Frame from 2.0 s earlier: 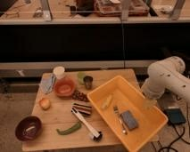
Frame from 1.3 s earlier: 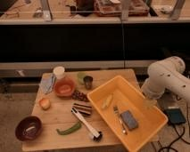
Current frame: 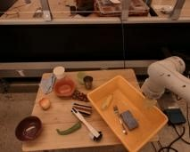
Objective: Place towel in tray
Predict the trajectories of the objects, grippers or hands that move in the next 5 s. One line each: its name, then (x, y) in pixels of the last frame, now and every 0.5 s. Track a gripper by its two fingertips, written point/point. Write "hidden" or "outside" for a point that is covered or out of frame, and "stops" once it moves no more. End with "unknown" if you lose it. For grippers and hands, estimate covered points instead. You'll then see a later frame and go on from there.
robot's right gripper: (146, 108)/(141, 90) (135, 97)/(130, 80) (113, 82)/(107, 66) (108, 80)/(101, 64) (108, 80)/(101, 64) (105, 77)/(99, 61) (91, 62)/(83, 48) (75, 56)/(61, 46) (70, 57)/(54, 51) (64, 60)/(48, 57) (56, 70)/(39, 70)

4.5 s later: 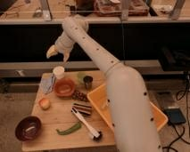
robot's right gripper: (64, 60)/(48, 57) (56, 70)/(39, 70) (60, 72)/(44, 70) (56, 70)/(40, 69) (52, 73)/(36, 74) (50, 77)/(34, 77) (51, 81)/(36, 82) (53, 83)/(38, 84) (55, 83)/(41, 84) (52, 82)/(47, 82) (54, 78)/(53, 78)

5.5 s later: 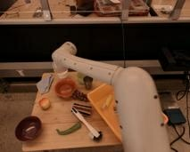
light blue towel: (45, 85) (45, 85) (45, 85) (45, 85) (45, 85) (44, 85) (44, 85) (44, 85) (46, 81) (56, 74) (72, 78)
white paper cup: (62, 73) (62, 73) (62, 73) (62, 73) hidden (62, 73) (62, 73) (62, 73) hidden (71, 73) (70, 76)
robot's right gripper: (59, 71)/(58, 71) (62, 76)/(54, 76) (59, 72)/(38, 72) (49, 72)/(29, 72) (49, 77)/(30, 78) (48, 83)/(29, 85) (49, 87)/(37, 89) (44, 88)/(43, 88) (47, 83)/(46, 83) (59, 76)/(58, 76) (76, 81)/(75, 81)

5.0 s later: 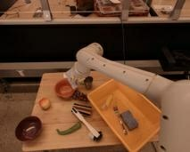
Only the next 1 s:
light blue towel: (72, 78) (95, 94) (118, 110)
robot's right gripper: (76, 81)/(75, 81) (95, 91)/(94, 91) (122, 112)/(117, 110)

